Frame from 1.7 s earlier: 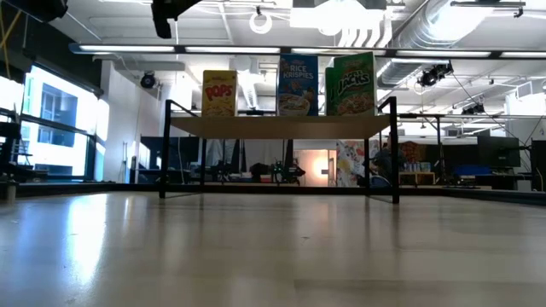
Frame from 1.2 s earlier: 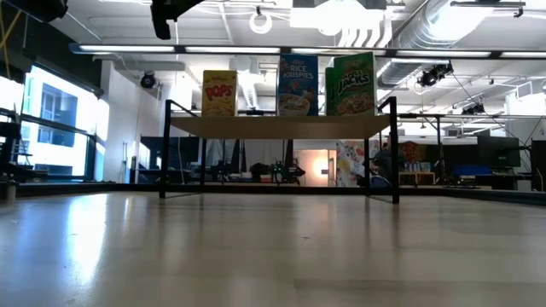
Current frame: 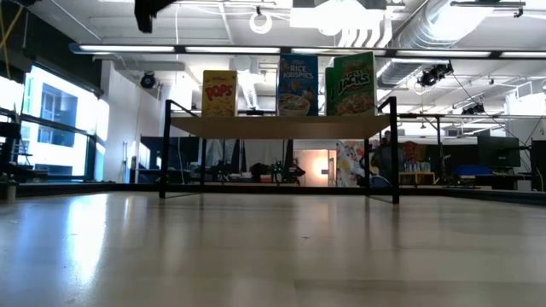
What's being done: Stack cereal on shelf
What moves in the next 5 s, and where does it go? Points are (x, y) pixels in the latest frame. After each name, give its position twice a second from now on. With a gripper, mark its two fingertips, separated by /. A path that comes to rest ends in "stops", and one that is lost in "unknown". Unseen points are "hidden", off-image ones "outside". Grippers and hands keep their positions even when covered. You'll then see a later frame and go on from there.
yellow Corn Pops cereal box: hidden hidden (280, 4) (278, 14) (281, 18) (274, 21) (265, 23) (256, 25) (224, 26) (206, 43) (207, 73)
robot's left gripper: outside (178, 11)/outside (194, 16)/outside (241, 19)/outside (257, 37)/outside (258, 38)/outside (269, 32)/outside (258, 43)/(253, 24) (218, 17)/(216, 4) (208, 61)/(212, 52) (202, 86)/(211, 80)
robot's right gripper: outside outside outside outside/(283, 13) outside/(287, 16) outside/(281, 8) outside/(276, 3) outside/(294, 6) (362, 4)/(367, 30) (348, 7)/(361, 37) (345, 13)/(358, 40)

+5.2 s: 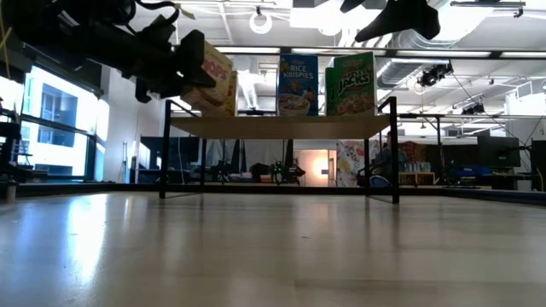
yellow Corn Pops cereal box: (206, 77) (217, 81) (215, 84) stops
robot's left gripper: (206, 89)/(215, 83) (215, 95)/(223, 91) (214, 101)/(224, 98) (211, 96)/(224, 92) (209, 87)/(222, 85) (203, 74)/(215, 71) (199, 62)/(211, 59) (194, 52)/(206, 48) (190, 41)/(202, 35) (187, 10)/outside outside
robot's right gripper: (344, 13)/(358, 40) (345, 14)/(358, 40) (345, 14)/(358, 40) (345, 14)/(359, 40) (345, 14)/(359, 40) (345, 14)/(359, 40) (344, 14)/(359, 40) (344, 14)/(359, 40) (345, 14)/(358, 40) (339, 8)/(353, 35) outside/(362, 16)

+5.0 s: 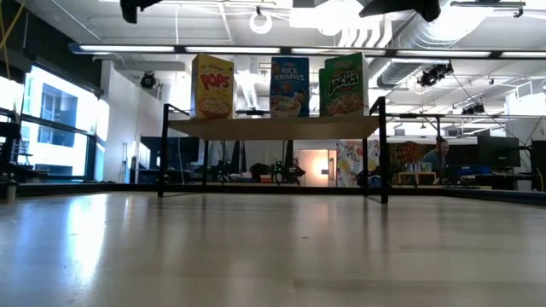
robot's left gripper: outside (196, 49)/(196, 49) (203, 81)/(203, 81) (210, 91)/(210, 91) (216, 101)/(216, 101) (213, 104)/(213, 104) (204, 94)/(204, 94) (198, 90)/(198, 90) (199, 81)/(199, 81) (186, 41)/(186, 41) (190, 15)/(190, 15)
robot's right gripper: outside/(361, 16) outside/(363, 20) outside/(365, 23) (355, 2)/(367, 25) (355, 3)/(367, 26) (355, 3)/(367, 26) (355, 4)/(368, 26) (354, 4)/(368, 26) (354, 3)/(368, 26) (406, 69)/(424, 80) (374, 132)/(374, 132)

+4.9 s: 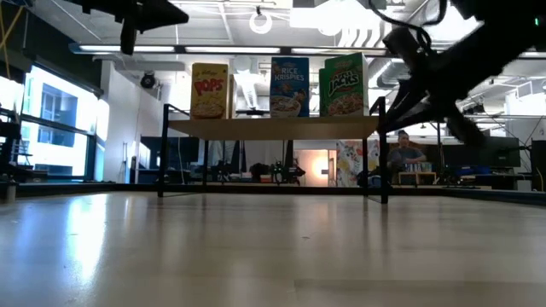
robot's left gripper: (189, 20)/(189, 20) (191, 7)/(191, 7) outside outside outside outside outside outside outside outside outside
robot's right gripper: (378, 129)/(379, 130) (370, 136)/(370, 136) (369, 140)/(369, 140) (370, 146)/(370, 146) (375, 156)/(375, 156) (376, 160)/(376, 160) (377, 164)/(377, 164) (375, 164)/(375, 164) (382, 108)/(382, 108) (372, 7)/(372, 7) (371, 4)/(371, 4)

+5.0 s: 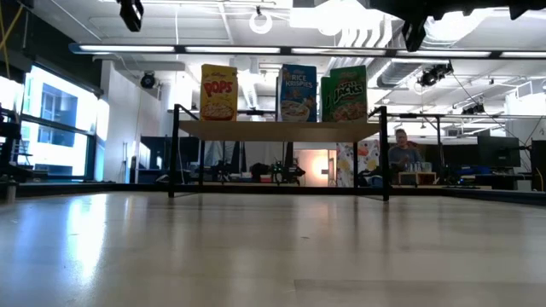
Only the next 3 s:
robot's left gripper: outside outside (137, 12)/(137, 12) (133, 53)/(133, 53) (132, 65)/(132, 65) stops
robot's right gripper: (371, 4)/(371, 4) (371, 5)/(371, 5) (372, 11)/(372, 11) (373, 13)/(373, 13) (389, 7)/(389, 7) (424, 40)/(424, 40) (422, 74)/(422, 74)

